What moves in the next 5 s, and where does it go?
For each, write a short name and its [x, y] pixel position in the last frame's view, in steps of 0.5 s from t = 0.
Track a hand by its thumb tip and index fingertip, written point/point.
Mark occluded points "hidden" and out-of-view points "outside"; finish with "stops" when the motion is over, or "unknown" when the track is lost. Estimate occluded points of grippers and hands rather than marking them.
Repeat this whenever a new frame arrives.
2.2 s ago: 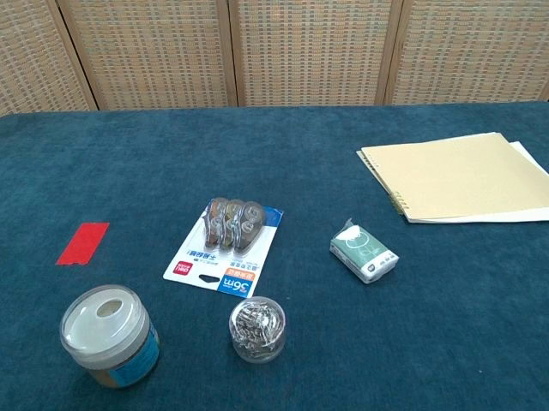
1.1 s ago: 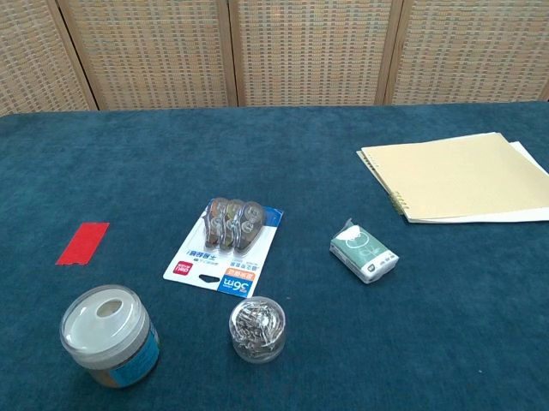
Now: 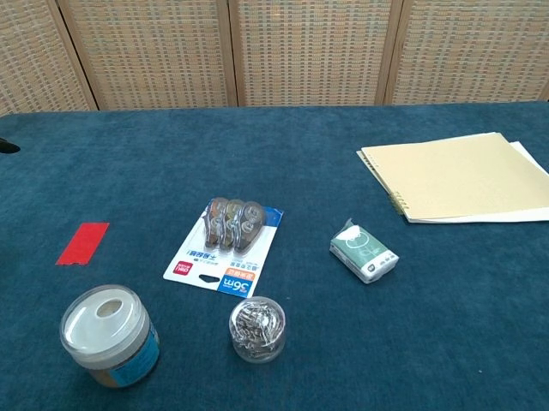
left robot hand: [0, 231]/[19, 150] [16, 255]/[53, 175] [31, 263]/[68, 188] [46, 262]/[83, 191] [57, 265]/[93, 196] [67, 266]/[103, 199] [77, 260]/[112, 196] [82, 249]/[115, 180] [84, 238]/[112, 171] [81, 229]/[108, 164] [74, 243]/[96, 198]

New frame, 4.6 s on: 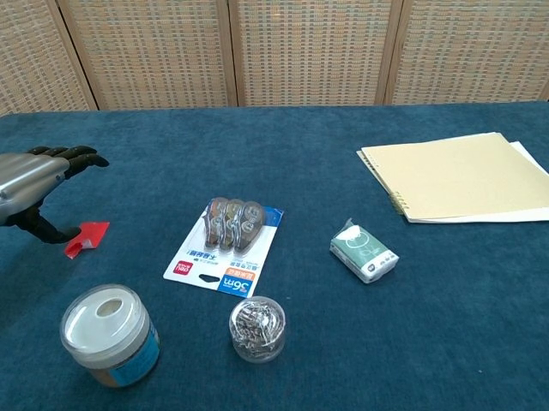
red tape strip: [86, 238] [86, 238] [86, 238] [86, 238] [87, 237] [87, 237] [87, 236] [85, 234] [82, 226] [78, 211] [79, 184]
left robot hand: [80, 230]/[107, 164] [73, 246]/[94, 206] [71, 251]/[87, 225] [76, 253]/[90, 231] [81, 250]/[91, 236] [84, 247]/[87, 239] [81, 247]/[82, 241] [76, 239]/[76, 234] [72, 221]/[71, 216] [64, 199]/[63, 194] [59, 173]/[57, 168]

